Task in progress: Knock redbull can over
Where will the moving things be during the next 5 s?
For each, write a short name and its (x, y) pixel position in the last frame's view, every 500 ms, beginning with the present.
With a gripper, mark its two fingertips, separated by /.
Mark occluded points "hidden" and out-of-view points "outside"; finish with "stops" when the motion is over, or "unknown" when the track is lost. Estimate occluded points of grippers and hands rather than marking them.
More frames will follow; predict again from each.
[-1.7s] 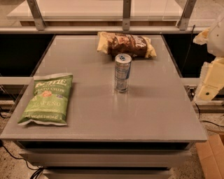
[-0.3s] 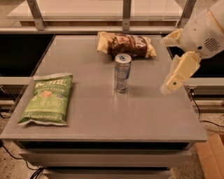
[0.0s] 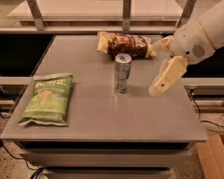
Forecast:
robot gripper with yellow fingers: (152, 92)/(152, 48) (137, 98)/(142, 58) (132, 100)/(138, 61) (132, 101)/(136, 61) (133, 101)/(134, 62) (132, 102)/(132, 63) (131, 102)/(130, 63) (130, 101)/(130, 62) (125, 95)/(127, 65) (120, 88)/(124, 70) (120, 84)/(123, 70)

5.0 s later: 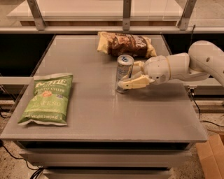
silver and blue Red Bull can: (124, 74) (124, 71) (122, 69) (119, 70) (117, 75) (117, 79) (117, 80) (118, 81) (120, 80) (119, 80) (117, 80)
robot gripper with yellow fingers: (120, 84)/(123, 70) (121, 82)/(123, 68) (121, 81)/(122, 66) (121, 82)/(120, 65) (120, 86)/(117, 68) (119, 88)/(116, 71) (121, 89)/(116, 72) (123, 90)/(117, 73) (125, 88)/(118, 73) (124, 88)/(118, 72) (123, 87)/(116, 72)

